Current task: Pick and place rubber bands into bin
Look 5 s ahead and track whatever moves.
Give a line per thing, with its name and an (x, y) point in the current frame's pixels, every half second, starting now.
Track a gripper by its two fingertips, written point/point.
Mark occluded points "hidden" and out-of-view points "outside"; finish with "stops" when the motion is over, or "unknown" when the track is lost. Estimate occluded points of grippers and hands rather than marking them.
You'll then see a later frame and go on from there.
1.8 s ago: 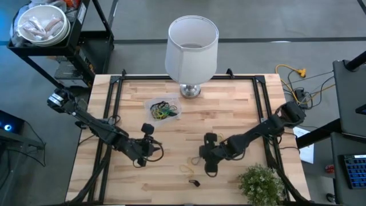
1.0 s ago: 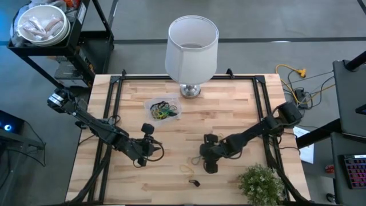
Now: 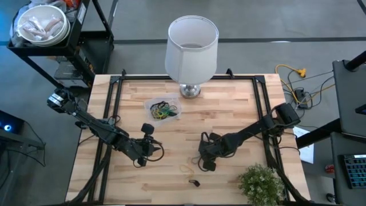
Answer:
green rubber band: (196, 161) (196, 161) (195, 159) (190, 150) (175, 135) (169, 113) (166, 110) (162, 109) stops
robot's right gripper: (206, 157)/(207, 154) (206, 156)/(206, 156) (203, 154)/(203, 154) (192, 147)/(192, 147) (177, 129)/(177, 129) (174, 110)/(174, 110) (170, 108)/(170, 108) (165, 103)/(165, 103) (164, 104)/(164, 104) (162, 106)/(165, 102) (162, 109)/(164, 105)

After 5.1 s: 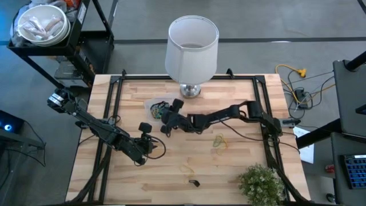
yellow rubber band: (186, 171) (186, 171) (186, 171) (186, 171) (186, 171) (186, 171) (186, 171) (186, 171) (185, 171) (181, 163) (176, 154)
robot's left gripper: (158, 142)/(157, 145) (158, 142)/(157, 145) (158, 142)/(157, 145) (158, 142)/(157, 145) (172, 166)/(170, 169) (183, 171)/(181, 173) (183, 165)/(182, 168) (178, 166)/(176, 169) (173, 165)/(173, 165) (174, 160)/(174, 160) (171, 148)/(171, 148)
robot's right gripper: (161, 111)/(164, 107) (173, 124)/(173, 120) (201, 139)/(201, 135) (210, 151)/(210, 146) (214, 151)/(215, 147) (214, 154)/(215, 150) stops

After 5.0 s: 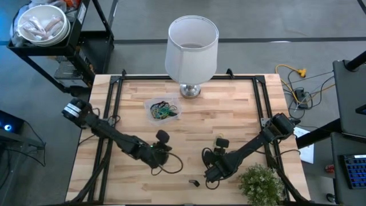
yellow rubber band: (176, 154) (172, 138) (168, 124) (165, 113) (165, 110) stops
robot's left gripper: (171, 148)/(171, 148) (168, 133)/(168, 133) (164, 121)/(164, 121) (160, 107)/(160, 107) (161, 104)/(161, 104) (160, 102)/(161, 104) (164, 120)/(165, 124) (162, 127)/(162, 132) (160, 129)/(160, 134) stops
robot's right gripper: (214, 155)/(214, 152) (213, 154)/(213, 152) (213, 154)/(213, 152) (213, 154)/(213, 152) (212, 154)/(213, 152) (212, 154)/(213, 152) (213, 154)/(213, 152) (216, 144)/(217, 143) (215, 144)/(217, 140) (214, 148)/(216, 142) (214, 149)/(217, 144)

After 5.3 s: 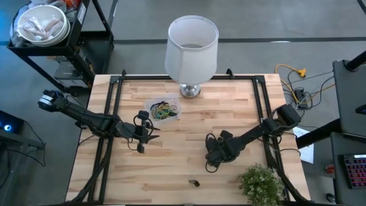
robot's right gripper: (214, 150)/(216, 145) (214, 151)/(216, 146) (212, 152)/(214, 148) (212, 151)/(213, 148) (214, 149)/(216, 145) (211, 150)/(213, 146) (212, 150)/(214, 145) (211, 152)/(215, 145) (213, 152)/(216, 147) (213, 152)/(213, 151) (207, 150)/(207, 150)

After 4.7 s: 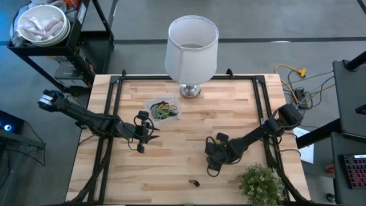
pale green rubber band: hidden hidden (192, 144) (176, 128) (167, 110) (164, 105) (167, 106) (170, 108) stops
robot's left gripper: (160, 130)/(159, 135) (160, 130)/(159, 135) (160, 130)/(159, 135) (160, 130)/(159, 135) (149, 129)/(148, 134) (147, 130)/(147, 134) (148, 130)/(148, 135) (153, 134)/(152, 139) stops
robot's right gripper: (211, 151)/(211, 151) (204, 148)/(204, 148) (194, 144)/(194, 144) (177, 126)/(177, 126) (168, 109)/(168, 108) (166, 101)/(166, 101) (166, 104)/(167, 101) (173, 122)/(173, 116) (196, 159)/(196, 155) (195, 173)/(195, 168) (194, 180)/(193, 175)

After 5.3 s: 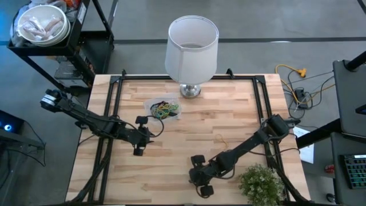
black rubber band: (194, 183) (194, 183) (184, 175) (172, 133) (170, 114) stops
robot's right gripper: (194, 182)/(193, 178) (195, 182)/(194, 179) (184, 174)/(184, 174) (173, 132)/(173, 132) (170, 110)/(170, 110) (169, 107)/(169, 107) (168, 110)/(169, 105) (175, 124)/(175, 119) (205, 143)/(205, 138) (219, 142)/(220, 138) (223, 144)/(225, 140)

